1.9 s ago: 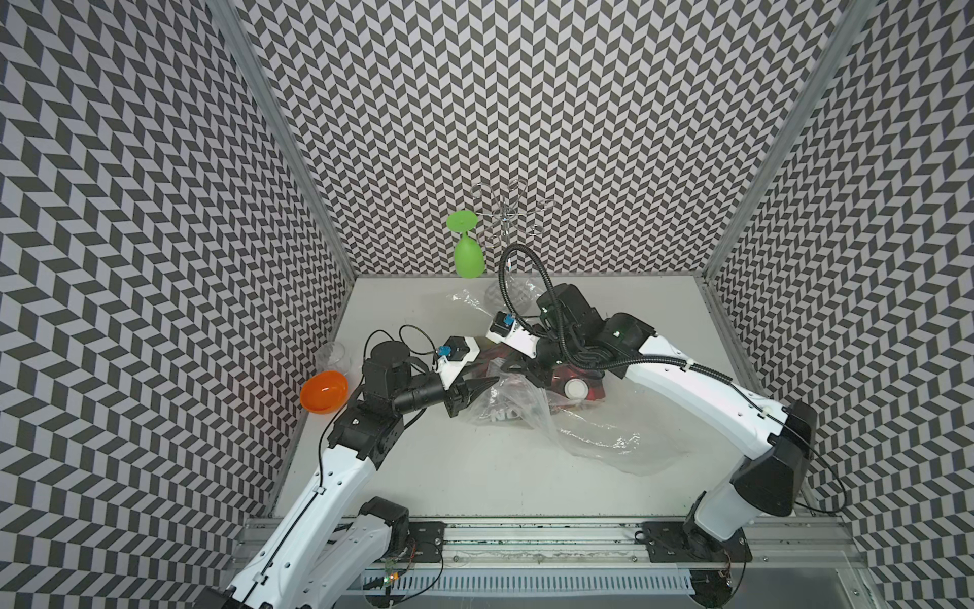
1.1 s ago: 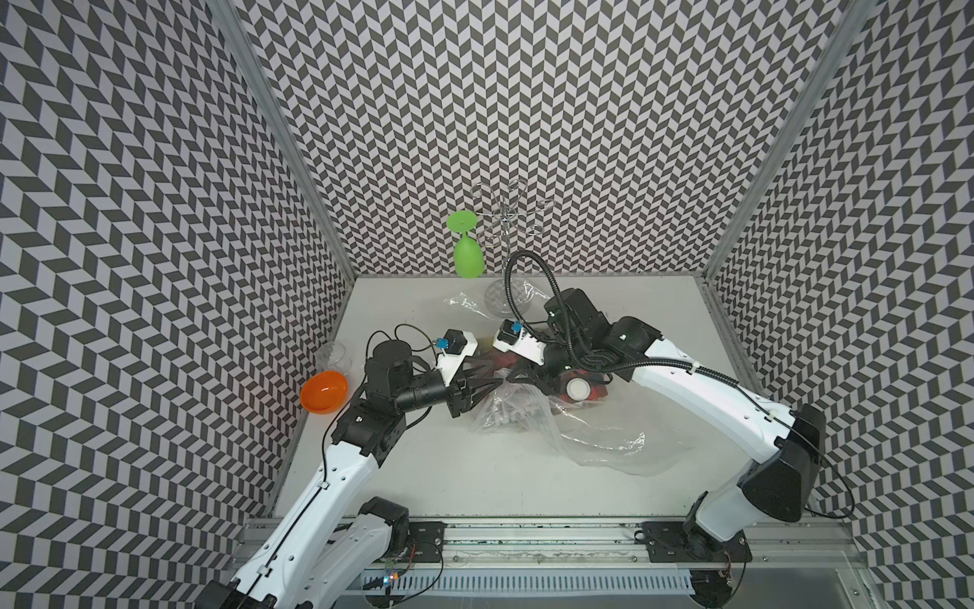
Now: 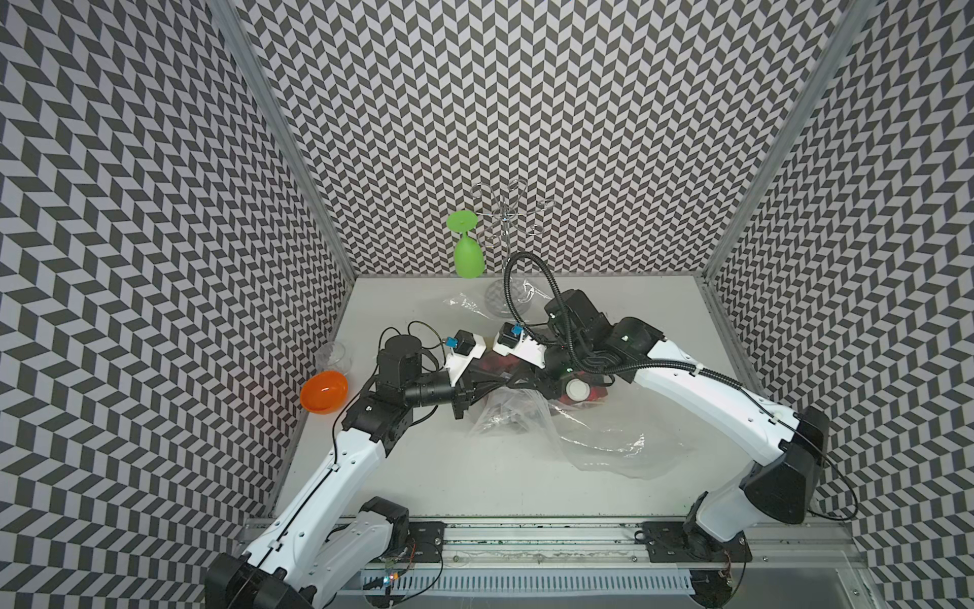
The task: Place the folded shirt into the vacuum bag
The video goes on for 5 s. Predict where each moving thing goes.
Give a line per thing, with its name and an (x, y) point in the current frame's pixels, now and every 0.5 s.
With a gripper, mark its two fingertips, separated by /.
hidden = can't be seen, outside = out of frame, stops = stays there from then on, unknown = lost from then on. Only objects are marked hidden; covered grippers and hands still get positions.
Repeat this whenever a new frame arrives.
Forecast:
clear plastic vacuum bag: (548, 387) (550, 381) (551, 377) (551, 376) (551, 377) (550, 371) (548, 364) (545, 357) (541, 351) stops
folded red plaid shirt: (531, 379) (534, 377) (536, 376) (537, 375) (537, 375) (536, 372) (534, 368) (530, 366) (526, 363) (521, 361) (516, 362)
robot's left gripper: (506, 381)/(506, 381) (491, 360)/(491, 360) (495, 365)/(495, 365) (495, 365)/(495, 365) (493, 361)/(493, 361) (491, 353)/(491, 353) (485, 338)/(486, 338) (477, 325)/(477, 325) (465, 317)/(465, 317) (452, 313)/(452, 313) (441, 314)/(441, 314)
robot's right gripper: (507, 385)/(507, 382) (509, 388)/(509, 383) (506, 380)/(510, 362) (497, 365)/(500, 356) (502, 364)/(502, 362) (509, 360)/(509, 357) (516, 352)/(517, 350) (523, 347)/(524, 344) (529, 341)/(530, 338) (533, 337)/(534, 335) (534, 345)/(535, 343)

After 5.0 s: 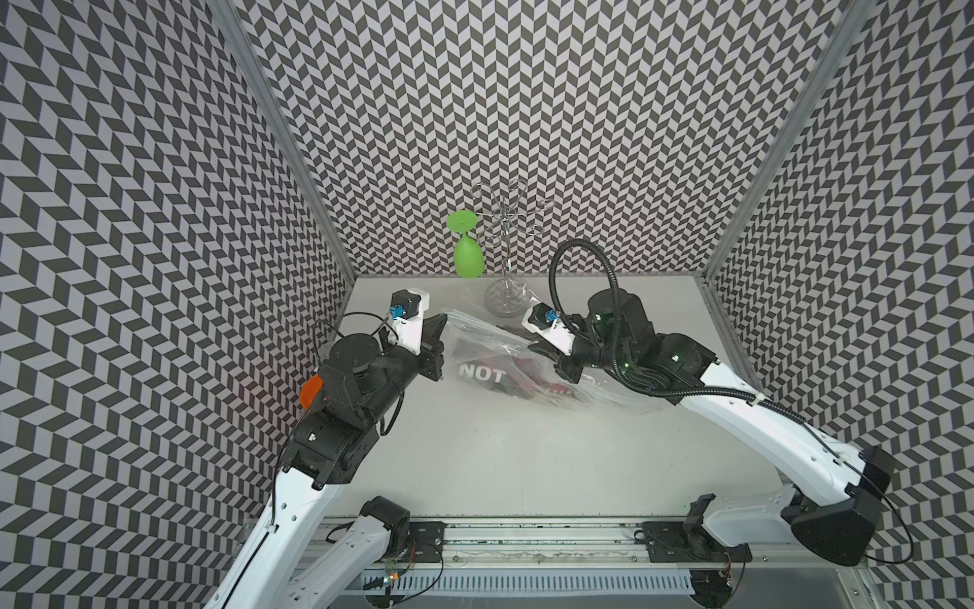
robot's left gripper: (441, 314)/(441, 314) (442, 317)/(442, 317) (412, 300)/(438, 309) (477, 294)/(505, 318) (504, 334)/(527, 360) (493, 350)/(515, 376) (502, 351)/(508, 361) (498, 350)/(498, 350) (479, 335)/(479, 335) (470, 329)/(471, 329) (461, 327)/(461, 327)
robot's right gripper: (534, 345)/(535, 343) (534, 350)/(535, 347) (544, 364)/(545, 361) (544, 366)/(545, 363) (544, 366)/(545, 364) (541, 370)/(542, 368) (540, 373)/(541, 370) (537, 365)/(538, 362) (527, 350)/(528, 347) (533, 352)/(534, 349) (547, 362)/(548, 359)

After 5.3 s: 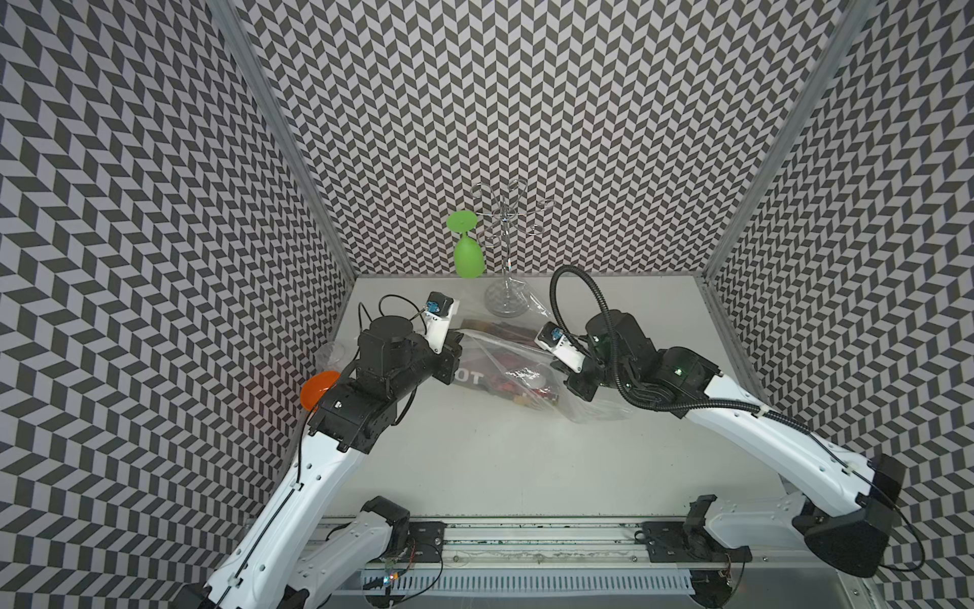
clear plastic vacuum bag: (522, 355) (521, 356) (518, 355) (515, 355) (510, 354) (507, 352) (505, 351) (506, 350) (507, 350) (501, 349) (493, 347)
folded red plaid shirt: (502, 362) (501, 362) (500, 361) (499, 361) (497, 360) (494, 358) (493, 358) (493, 358) (493, 358) (485, 356) (475, 354)
robot's left gripper: (458, 330)/(459, 330) (453, 333)/(453, 333) (445, 329)/(445, 329) (439, 324)/(440, 325) (435, 319)/(436, 319) (428, 316)/(428, 316) stops
robot's right gripper: (557, 364)/(558, 361) (563, 369)/(564, 366) (563, 367)/(564, 364) (558, 375)/(559, 373) (569, 385)/(570, 382) (578, 384)/(579, 381) (588, 379)/(589, 376) (593, 379)/(594, 376) (596, 375)/(598, 373) stops

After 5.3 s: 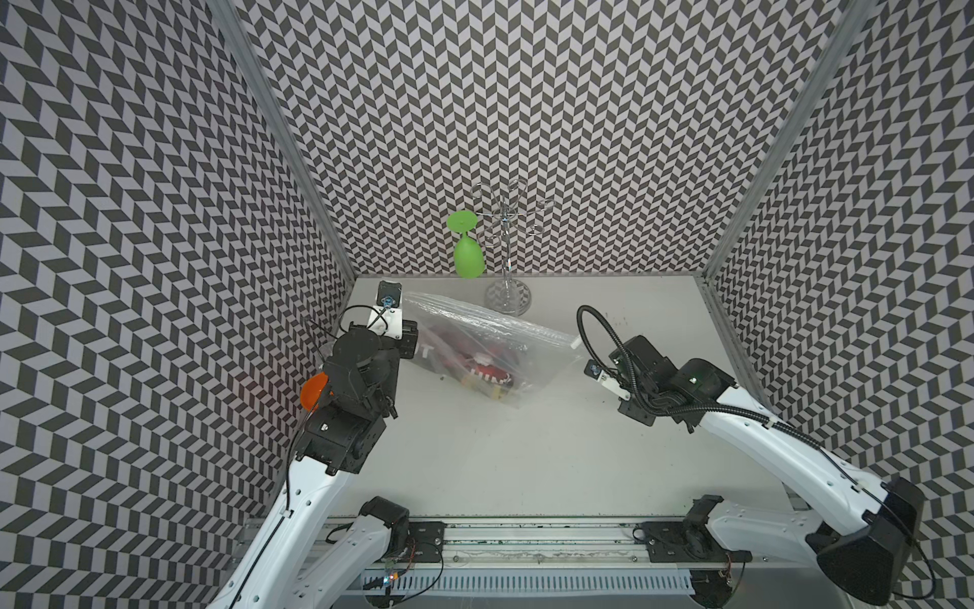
clear plastic vacuum bag: (489, 346) (479, 346) (498, 361) (499, 368) (502, 371) (507, 370) (523, 360) (534, 365) (528, 403) (525, 426) (523, 421)
folded red plaid shirt: (469, 353) (458, 358) (470, 376) (478, 384) (486, 386) (497, 383) (520, 367) (519, 367) stops
robot's left gripper: (390, 300)/(390, 300) (384, 296)/(384, 296) (436, 317)/(440, 318) (474, 348)/(482, 353) (476, 361)/(480, 364) (497, 370)/(500, 371) (520, 368)/(527, 374) (497, 344)/(517, 362) (487, 335)/(509, 347) (467, 381)/(487, 381) (470, 365)/(489, 363)
robot's right gripper: (629, 395)/(632, 387) (616, 371)/(628, 350) (596, 305)/(619, 293) (524, 343)/(541, 337) (488, 359)/(500, 357) (526, 362)/(536, 361) (587, 333)/(600, 335) (576, 327)/(590, 328) (585, 346)/(601, 346) (539, 394)/(553, 393) (519, 401)/(532, 401)

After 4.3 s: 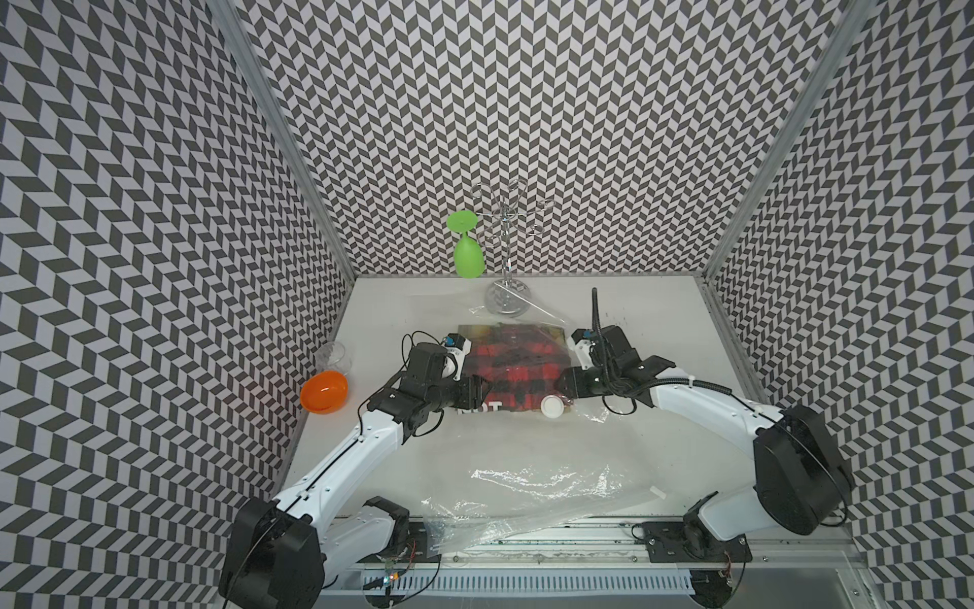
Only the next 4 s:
robot's left gripper: (472, 383)/(492, 386) (466, 378)/(485, 377) (466, 356)/(485, 353) (449, 335)/(473, 334) (406, 324)/(441, 322) (364, 352)/(394, 339) (377, 359)/(412, 351) stops
robot's right gripper: (556, 384)/(570, 383) (527, 398)/(540, 397) (503, 395)/(515, 395) (502, 379)/(516, 375) (605, 323)/(637, 320) (654, 346)/(689, 353) (664, 349)/(699, 358) (654, 346)/(693, 353) (655, 347)/(694, 354)

